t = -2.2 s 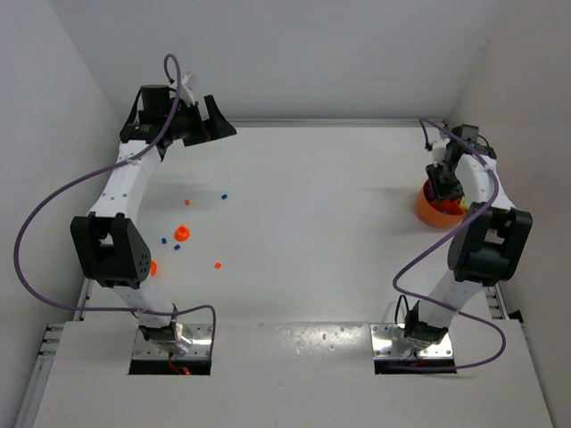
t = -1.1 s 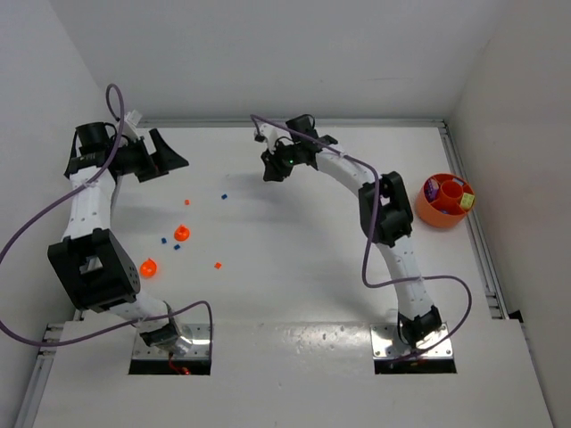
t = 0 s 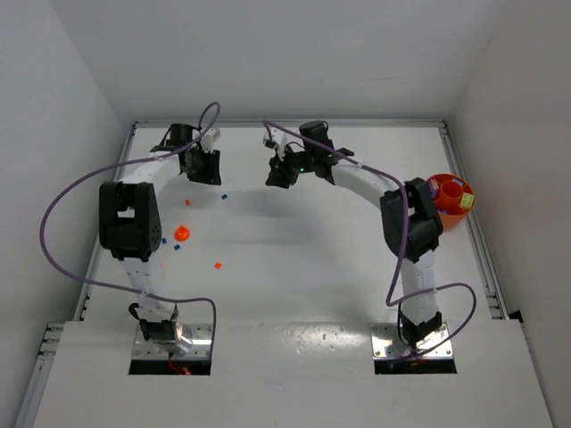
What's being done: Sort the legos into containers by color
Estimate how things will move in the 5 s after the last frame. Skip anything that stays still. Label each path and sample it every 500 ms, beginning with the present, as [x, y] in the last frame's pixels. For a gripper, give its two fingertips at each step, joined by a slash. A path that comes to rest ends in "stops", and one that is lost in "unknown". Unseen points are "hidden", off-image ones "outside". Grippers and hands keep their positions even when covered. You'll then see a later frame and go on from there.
small blue lego: [224, 196] [224, 196] [224, 196] [224, 196] [224, 196] [224, 196] [235, 187] [245, 182] [251, 182] [260, 187] hidden
robot's left gripper: [212, 181]/[222, 183] [228, 181]/[236, 185] [224, 188]/[233, 193] [221, 192]/[230, 196] [221, 194]/[228, 198] [224, 195]/[227, 196] [235, 191]/[237, 191] [248, 179]/[248, 178] [250, 179]/[251, 177] [260, 189]/[261, 187] [257, 188]/[258, 186]
robot's right gripper: [266, 183]/[268, 177] [275, 198]/[281, 187] [276, 197]/[282, 186] [276, 199]/[282, 188] [276, 199]/[282, 189] [276, 199]/[282, 189] [280, 203]/[287, 195] [263, 184]/[266, 187] [266, 192]/[271, 189] [254, 186]/[262, 180] [256, 187]/[263, 185]

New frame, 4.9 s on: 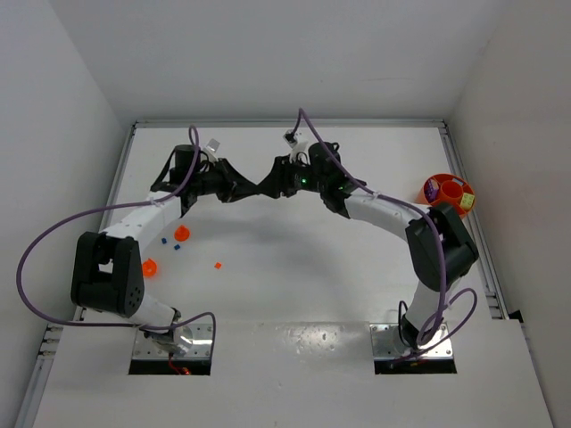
small blue lego: hidden [258, 186] [259, 187] [258, 187] hidden hidden hidden [310, 183] [357, 183] hidden hidden
robot's left gripper: [258, 190]/[259, 188] [258, 183]/[258, 181] [258, 185]/[259, 183] [257, 185]/[258, 184] [258, 189]/[259, 187] [258, 187]/[259, 186] [258, 197]/[265, 186] [244, 196]/[260, 180] [246, 153]/[268, 154] [244, 160]/[268, 162] [239, 160]/[264, 161]
robot's right gripper: [256, 187]/[264, 185] [259, 195]/[265, 194] [258, 193]/[264, 191] [256, 192]/[261, 191] [252, 192]/[258, 191] [254, 191]/[257, 191] [264, 185]/[266, 184] [303, 189]/[304, 189] [402, 181]/[403, 181] [440, 202]/[442, 202] [449, 211]/[451, 210]

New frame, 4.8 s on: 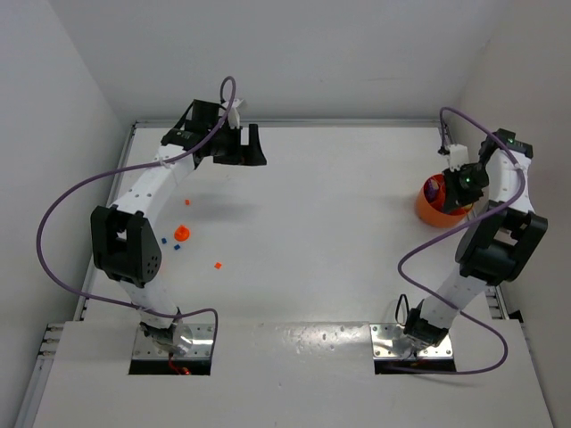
small blue lego: [164, 241] [164, 241] [164, 241] hidden hidden [164, 241] [164, 241] [183, 226] [206, 207] [229, 188] [243, 186]
robot's left gripper: [241, 160]/[266, 162] [236, 160]/[262, 162] [220, 163]/[246, 165] [149, 205]/[167, 209] [153, 242]/[165, 245] [157, 241]/[170, 239] [162, 244]/[171, 242] [160, 240]/[168, 238] [166, 237]/[168, 237] [218, 182]/[219, 181] [244, 180]/[244, 179]
robot's right gripper: [445, 211]/[446, 210] [448, 212]/[454, 210] [441, 203]/[448, 201] [387, 202]/[393, 199] [380, 207]/[386, 206] [379, 207]/[385, 205] [380, 207]/[385, 205] [379, 206]/[385, 205] [374, 208]/[379, 207] [310, 207]/[313, 205] [256, 190]/[257, 193]

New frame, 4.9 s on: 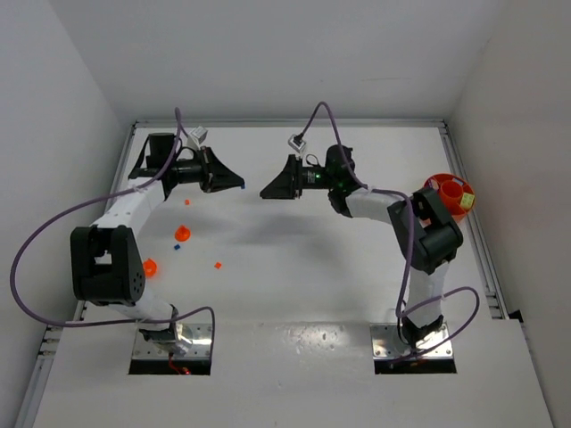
small blue lego: [243, 186] [244, 184] hidden hidden [313, 182] hidden hidden hidden [445, 211] stops
robot's left gripper: [243, 181]/[244, 181] [244, 178]/[245, 177] [248, 182]/[248, 181] [246, 188]/[249, 175] [238, 168]/[259, 173] [236, 160]/[264, 173] [227, 160]/[255, 169] [214, 163]/[243, 168] [200, 200]/[219, 207] [170, 235]/[185, 242] [167, 243]/[174, 247]
robot's right gripper: [261, 193]/[262, 195] [246, 188]/[246, 192] [244, 186]/[244, 190] [249, 191]/[249, 192] [339, 184]/[340, 184] [437, 202]/[439, 202] [445, 212]/[447, 211] [445, 207]/[454, 206] [417, 195]/[425, 192] [386, 208]/[393, 204] [381, 211]/[388, 207]

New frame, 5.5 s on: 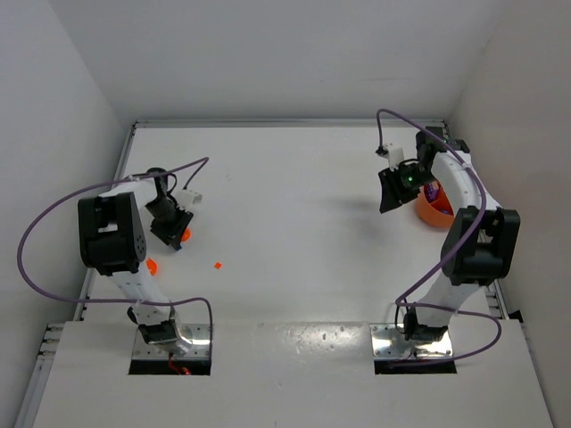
small blue lego: [178, 247] [192, 247] [193, 248] [194, 248] [194, 248] [194, 248] [194, 249] [213, 220] [241, 177] [261, 165] hidden
robot's left gripper: [171, 244]/[179, 248] [185, 244]/[192, 248] [207, 234]/[214, 239] [192, 241]/[201, 249] [197, 243]/[204, 253] [192, 244]/[199, 254] [196, 247]/[199, 253] [199, 249]/[200, 251] [249, 171]/[251, 171] [262, 163]/[263, 161] [266, 167]/[267, 165]
robot's right gripper: [381, 211]/[388, 207] [381, 212]/[388, 208] [381, 214]/[388, 211] [381, 217]/[388, 214] [381, 217]/[388, 214] [381, 217]/[388, 214] [381, 217]/[388, 214] [379, 216]/[385, 214] [330, 200]/[334, 197] [279, 179]/[286, 177] [260, 173]/[266, 172]

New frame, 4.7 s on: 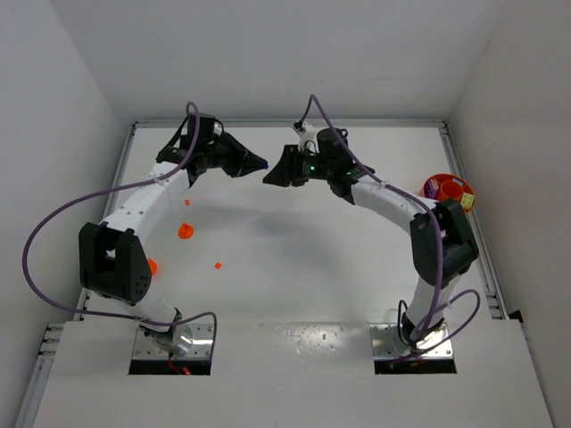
small blue lego: [266, 166] hidden hidden [309, 180] hidden hidden hidden [445, 211] stops
robot's left gripper: [265, 164]/[266, 162] [266, 169]/[267, 168] [265, 171]/[267, 167] [243, 181]/[261, 162] [206, 150]/[235, 149] [204, 165]/[233, 164] [203, 163]/[232, 162] [197, 170]/[226, 173] [170, 209]/[193, 217] [169, 212]/[170, 235] [183, 213]/[176, 235]
robot's right gripper: [265, 178]/[271, 178] [260, 173]/[264, 173] [264, 173]/[264, 173] [303, 177]/[303, 177] [417, 203]/[418, 203] [445, 215]/[446, 214] [449, 213]/[454, 212] [440, 199]/[449, 197] [397, 187]/[405, 182] [377, 199]/[384, 193] [372, 202]/[379, 197]

